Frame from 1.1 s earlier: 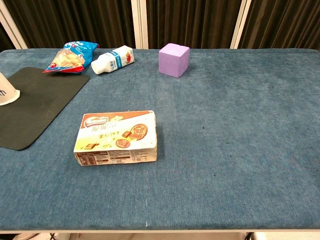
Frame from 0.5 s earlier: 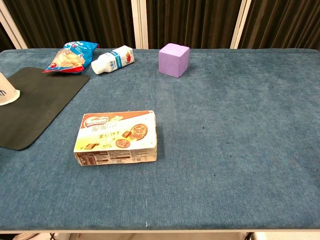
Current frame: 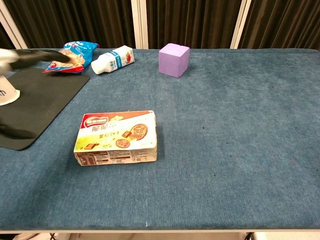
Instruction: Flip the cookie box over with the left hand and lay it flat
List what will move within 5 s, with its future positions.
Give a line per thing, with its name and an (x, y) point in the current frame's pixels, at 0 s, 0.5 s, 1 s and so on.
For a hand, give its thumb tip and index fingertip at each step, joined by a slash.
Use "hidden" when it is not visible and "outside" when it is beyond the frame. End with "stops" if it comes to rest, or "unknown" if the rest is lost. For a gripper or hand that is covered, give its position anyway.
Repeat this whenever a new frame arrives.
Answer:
yellow and white cookie box: (117, 138) (117, 138) (117, 138) (118, 137) (123, 134) (162, 91) (158, 81) (144, 90) (132, 85) (127, 85) (127, 85)
left five-fingered robot hand: (35, 136)/(70, 60) (102, 150)/(137, 88) (129, 161)/(156, 107) (133, 157)/(153, 106) (141, 151)/(154, 103) (176, 101)/(174, 49) (168, 88)/(162, 40) (149, 100)/(146, 52) (127, 98)/(129, 47) (110, 92)/(125, 36) (104, 82)/(130, 22)

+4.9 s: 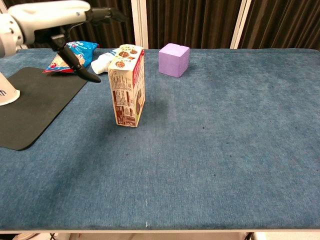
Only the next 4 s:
yellow and white cookie box: (127, 85) (127, 85) (127, 85) (129, 86) (151, 76) (170, 80) (162, 92) (155, 99) (152, 98)
left five-fingered robot hand: (101, 81)/(127, 20) (116, 85)/(143, 34) (126, 89)/(150, 43) (129, 89)/(140, 47) (146, 73)/(146, 34) (160, 81)/(151, 45) (150, 100)/(145, 59) (126, 103)/(129, 54) (78, 79)/(83, 23)

